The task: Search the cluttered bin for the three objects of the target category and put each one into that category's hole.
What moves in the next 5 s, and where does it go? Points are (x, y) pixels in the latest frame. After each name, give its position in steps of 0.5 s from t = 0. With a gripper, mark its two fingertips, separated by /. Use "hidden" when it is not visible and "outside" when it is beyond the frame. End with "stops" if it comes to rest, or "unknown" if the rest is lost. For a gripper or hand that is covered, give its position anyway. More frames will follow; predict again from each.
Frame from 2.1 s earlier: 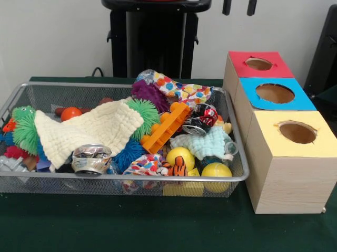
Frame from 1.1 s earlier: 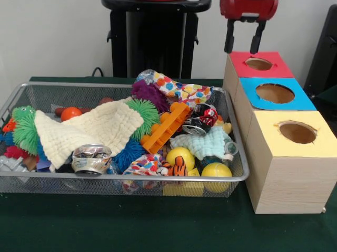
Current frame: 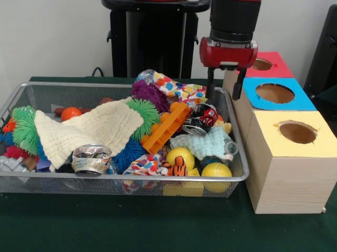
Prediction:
gripper: (231, 96)/(212, 96) (221, 114)/(202, 114) (225, 128)/(206, 128) (238, 128)/(220, 129) (237, 127)/(219, 128) (235, 128)/(216, 129) (232, 132)/(213, 133) (232, 133)/(214, 133) (232, 133)/(214, 134) (230, 134)/(211, 134) (215, 131)/(193, 130)

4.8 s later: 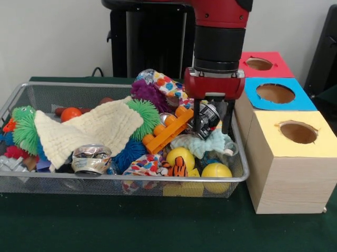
gripper: (217, 132)/(196, 132) (210, 129)/(187, 128) (227, 137)/(206, 138) (238, 137)/(219, 139) (237, 137)/(219, 139) (220, 137)/(200, 139) (212, 135)/(191, 136) (229, 135)/(209, 136) (250, 140)/(230, 142) (248, 147)/(228, 149) (245, 151)/(225, 153)

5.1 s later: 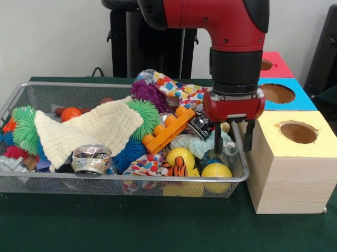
clear plastic bottle with blue label: (219, 156) (219, 156) (219, 156) (219, 155) (221, 151) (221, 149) (219, 143) (219, 142) stops
light blue cloth: (202, 143) (202, 143) (202, 143) (202, 143) (201, 142) (202, 140) (204, 132) (206, 127) (205, 125) (201, 122) (201, 120)
crushed black soda can: (203, 122) (202, 122) (202, 122) (202, 122) (202, 123) (202, 122) (203, 114) (205, 107) (206, 103) (200, 101) (200, 101)
polka-dot cloth: (182, 91) (182, 91) (182, 91) (182, 91) (182, 91) (182, 91) (178, 89) (176, 86) stops
gripper: (242, 152)/(221, 154) (210, 154)/(188, 155) (205, 151)/(184, 153) (206, 153)/(186, 155) (206, 155)/(187, 157) (209, 152)/(190, 154) (225, 135)/(208, 137) (231, 121)/(214, 124) (231, 120)/(214, 123) (212, 102)/(194, 104) (195, 74)/(176, 74)

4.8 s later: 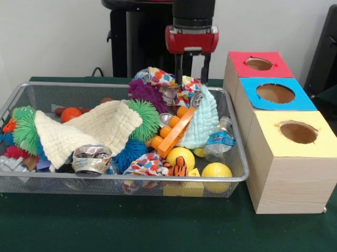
light blue cloth: (201, 120) (202, 120) (202, 120) (202, 120) (202, 120) (202, 121) (202, 121) (202, 122) (203, 122) (206, 122) (207, 125)
gripper: (199, 83)/(180, 84) (201, 67)/(183, 68) (229, 66)/(212, 67) (236, 83)/(218, 85) (225, 96)/(206, 98) (216, 115)/(197, 117) (220, 118)/(203, 120) (221, 118)/(204, 120) (225, 117)/(208, 119) (232, 115)/(215, 116) (230, 120)/(213, 121)

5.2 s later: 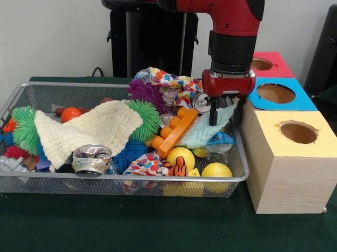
light blue cloth: (207, 127) (207, 130) (208, 130) (208, 130) (208, 130) (207, 131) (207, 131) (207, 134) (206, 133) (206, 132) (204, 128)
gripper: (231, 124)/(214, 125) (235, 133)/(217, 134) (238, 139)/(220, 140) (242, 142)/(223, 143) (234, 147)/(215, 148) (219, 152)/(200, 153) (218, 152)/(199, 153) (220, 158)/(202, 159) (219, 162)/(201, 163) (218, 159)/(200, 160) (217, 152)/(199, 153)

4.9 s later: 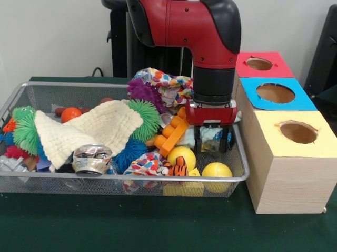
clear plastic bottle with blue label: (215, 139) (214, 133) (214, 128) (215, 124) (216, 121) (216, 120) (217, 115) (223, 98) (239, 53) (249, 48) (252, 56)
light blue cloth: (205, 129) (203, 125) (201, 121) (200, 118) (200, 117) (200, 116) (201, 114) (203, 106) (207, 106) stops
long orange toy block: (174, 131) (175, 127) (176, 124) (177, 122) (178, 121) (178, 121) (177, 122) (172, 126) (175, 129) stops
polka-dot cloth: (175, 86) (174, 85) (172, 84) (170, 84) (169, 83) (169, 83) (169, 83) (169, 83) (167, 87) stops
yellow toy banana: (204, 147) (202, 143) (201, 141) stops
gripper: (217, 154)/(199, 154) (215, 148)/(197, 146) (214, 142)/(195, 140) (217, 135)/(199, 133) (218, 132)/(201, 130) (215, 132)/(203, 130) (216, 129)/(204, 128) (224, 106)/(212, 105) (238, 65)/(226, 64) (247, 59)/(235, 59) (250, 68)/(238, 68)

